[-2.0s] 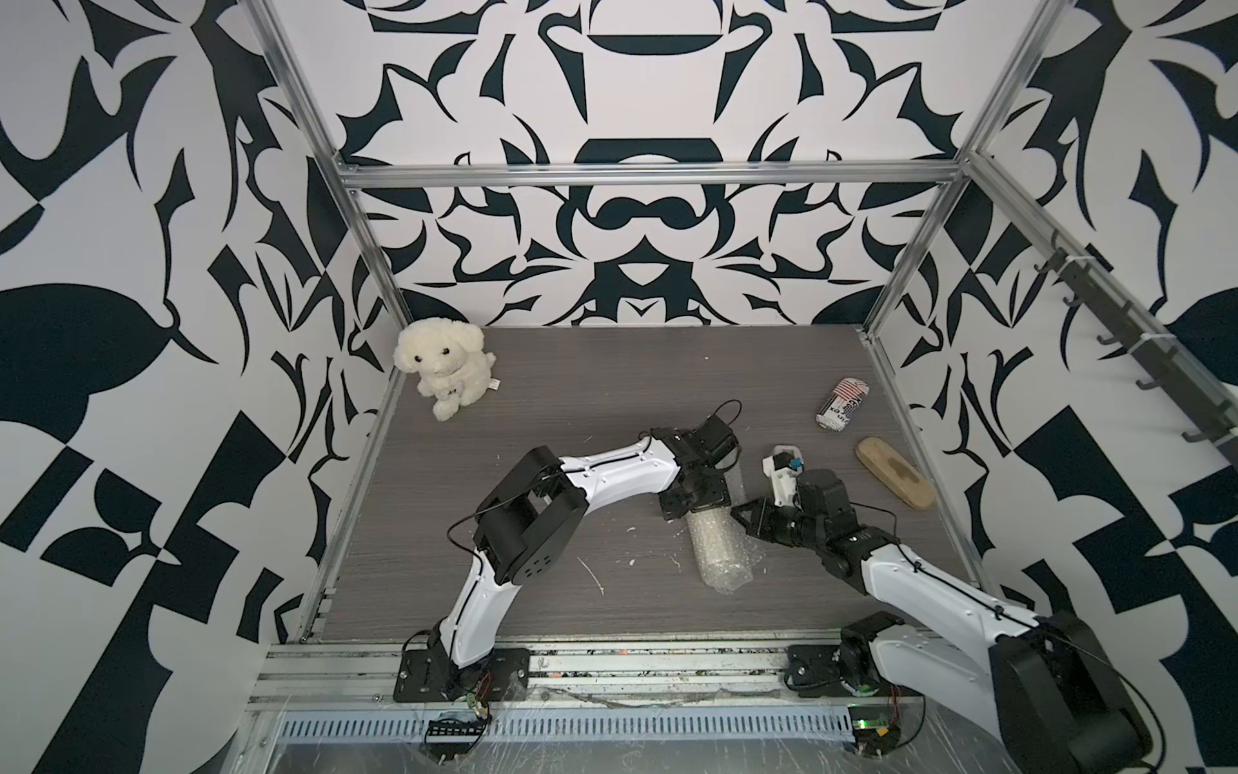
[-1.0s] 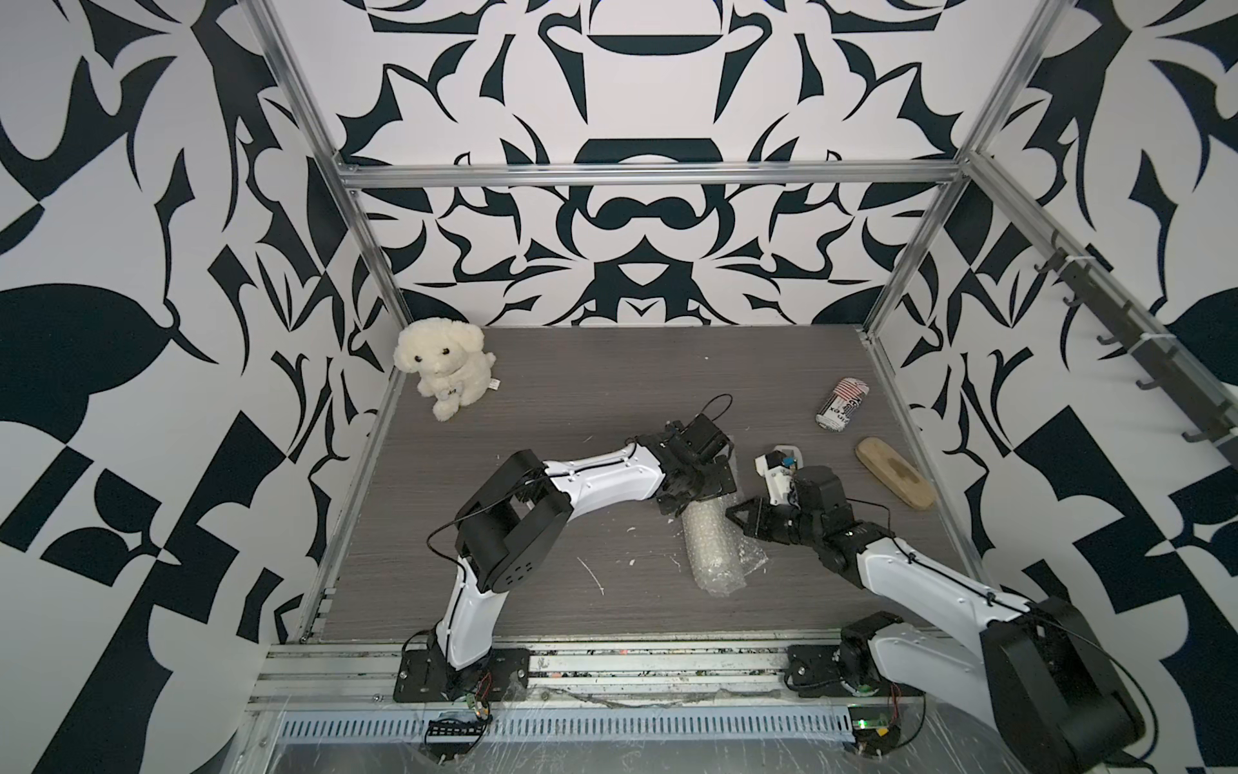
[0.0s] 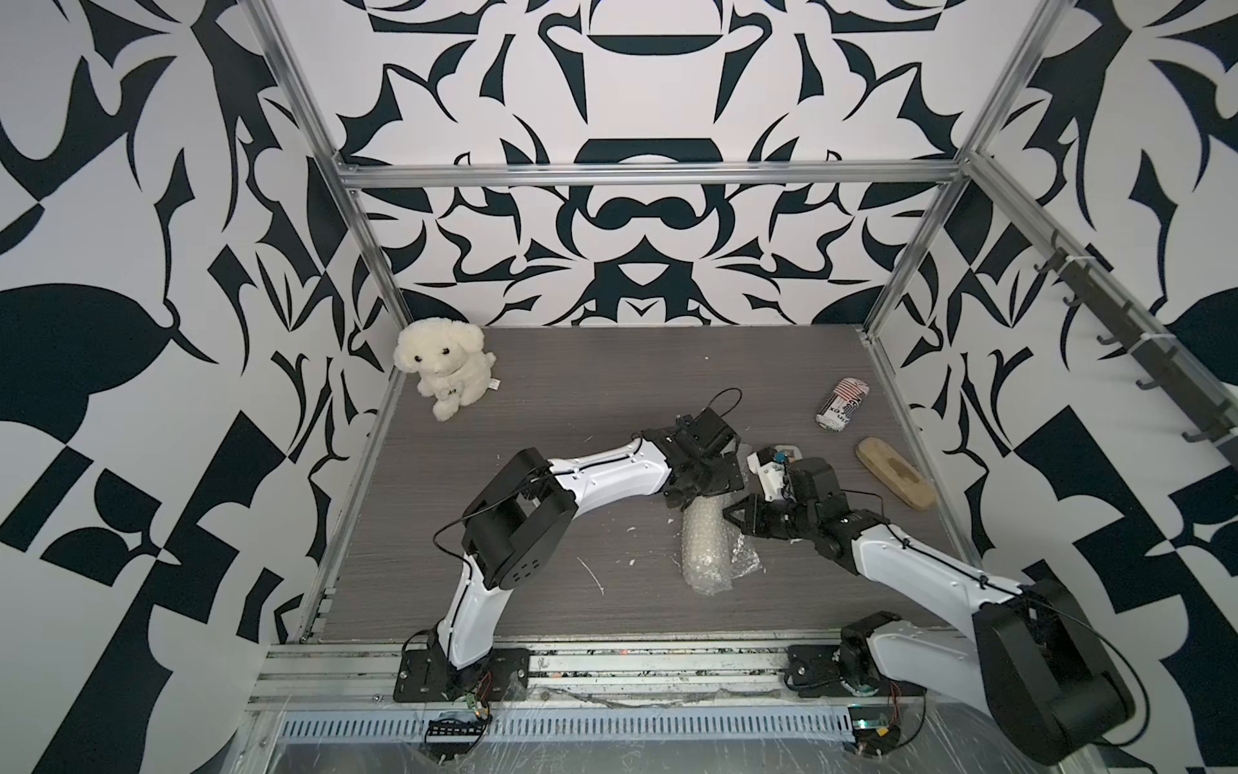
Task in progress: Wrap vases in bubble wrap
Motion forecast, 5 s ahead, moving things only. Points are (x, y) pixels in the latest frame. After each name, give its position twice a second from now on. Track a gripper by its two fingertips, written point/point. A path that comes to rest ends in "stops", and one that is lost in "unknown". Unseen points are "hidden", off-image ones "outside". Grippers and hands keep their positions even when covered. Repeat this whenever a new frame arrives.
right gripper: (722, 509)/(725, 517) (722, 509)/(725, 517) (718, 504)/(722, 512) (739, 503)/(742, 511) (739, 507)/(743, 515) (727, 507)/(730, 515) (718, 507)/(722, 515) (720, 507)/(723, 515) (766, 481)/(771, 491) (792, 478)/(796, 487) (795, 477)/(799, 485)

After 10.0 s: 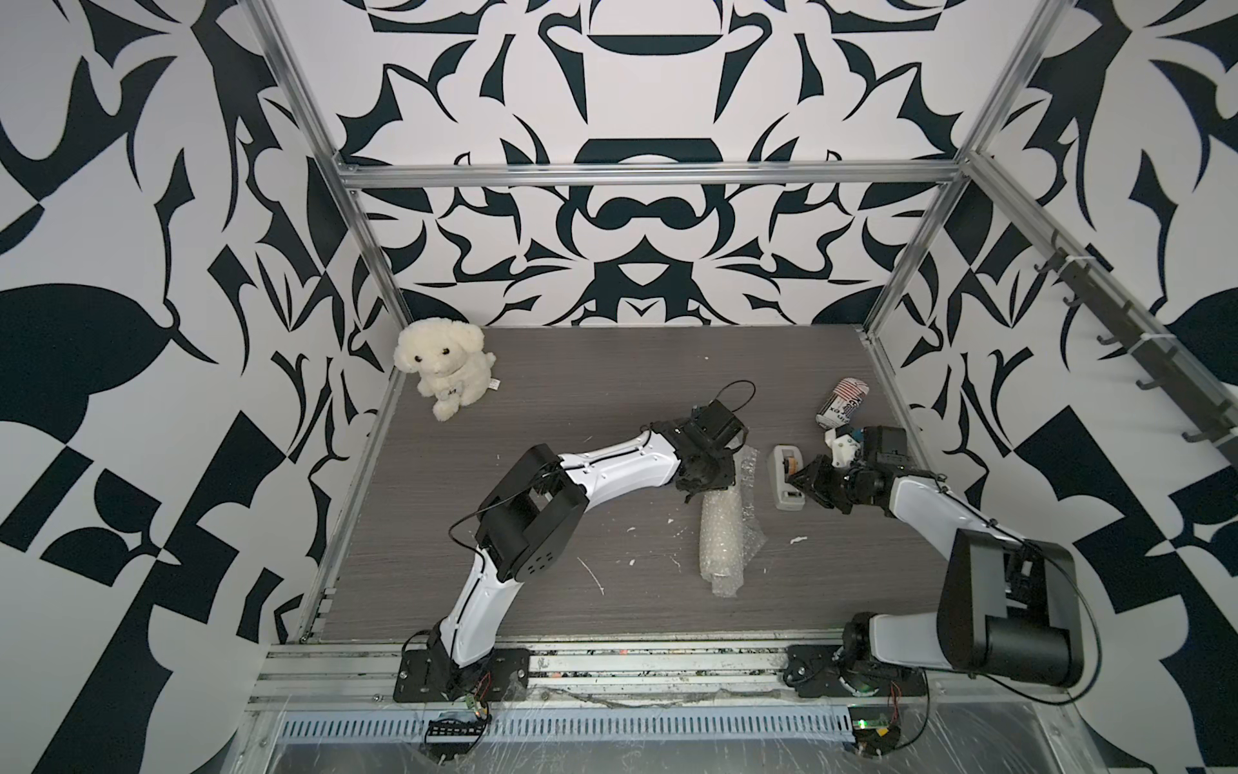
right gripper: (787, 476)/(791, 484) (785, 476)/(789, 484) (785, 476)/(789, 484) (787, 476)/(791, 484) (787, 478)/(791, 485) (788, 486)/(792, 493) (787, 500)/(790, 505) (777, 486)/(781, 492) (734, 480)/(736, 486) (741, 486)/(743, 491) (749, 488)/(750, 493)

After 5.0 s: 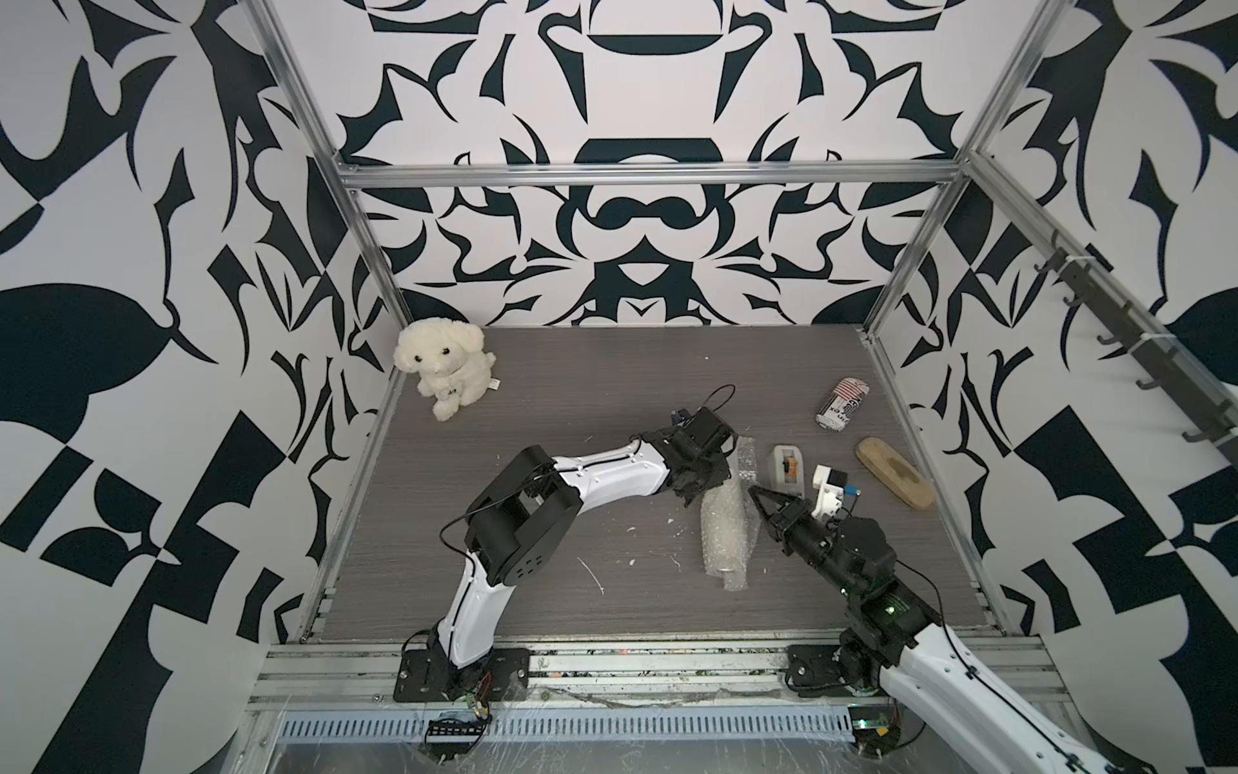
right gripper: (749, 488)/(750, 493) (729, 495)/(731, 501) (725, 495)/(727, 501) (720, 500)/(722, 506) (722, 507)/(723, 513) (716, 509)/(718, 517) (712, 511)/(716, 522) (704, 513)/(712, 538) (707, 514)/(717, 547) (722, 512)/(732, 550) (732, 499)/(745, 531)

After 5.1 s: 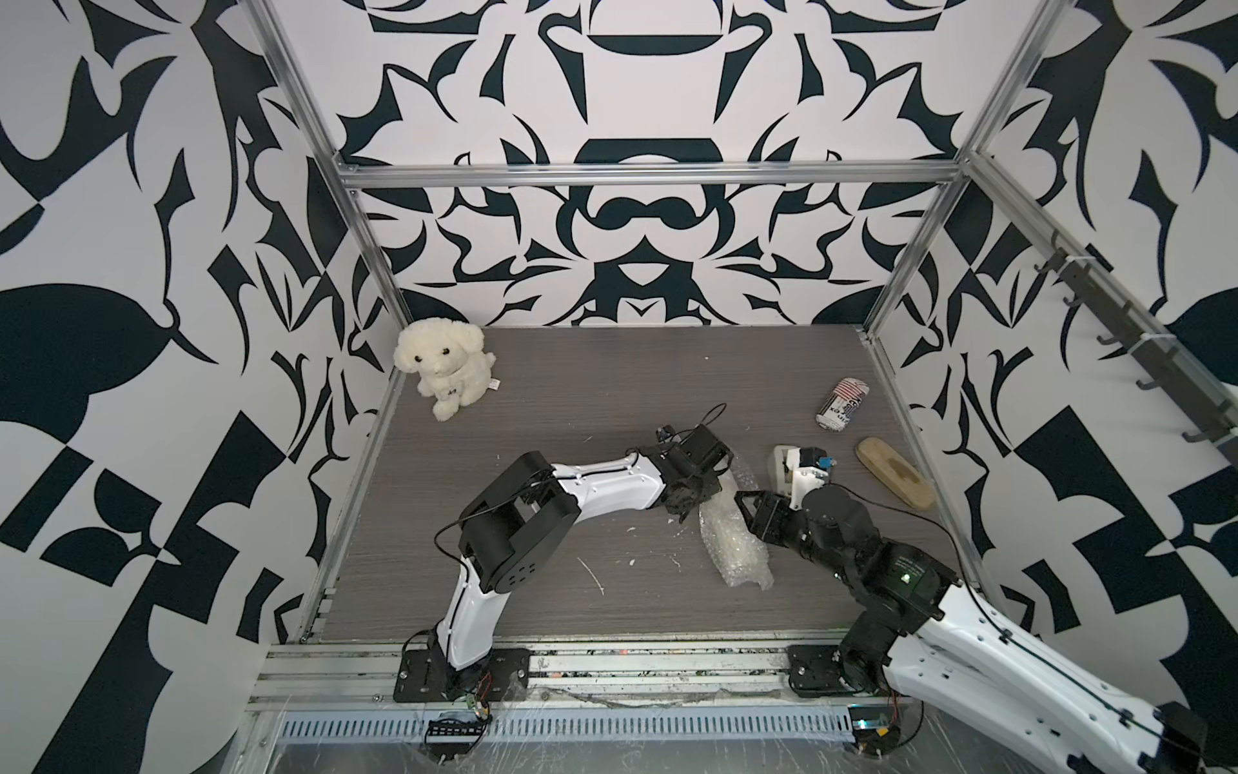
left gripper: (681, 521)/(722, 486) (681, 521)/(722, 486) (681, 521)/(722, 486) (681, 521)/(722, 486) (681, 521)/(722, 486) (681, 522)/(722, 488) (681, 522)/(722, 488) (674, 521)/(718, 489) (668, 510)/(718, 475) (592, 502)/(649, 461) (429, 485)/(497, 466)
right gripper: (735, 495)/(749, 526) (750, 491)/(760, 507) (741, 503)/(749, 515) (714, 525)/(725, 537) (715, 532)/(725, 551) (721, 534)/(727, 562) (723, 511)/(742, 552) (740, 507)/(754, 551) (750, 507)/(762, 553) (784, 479)/(798, 524) (823, 463)/(888, 481)

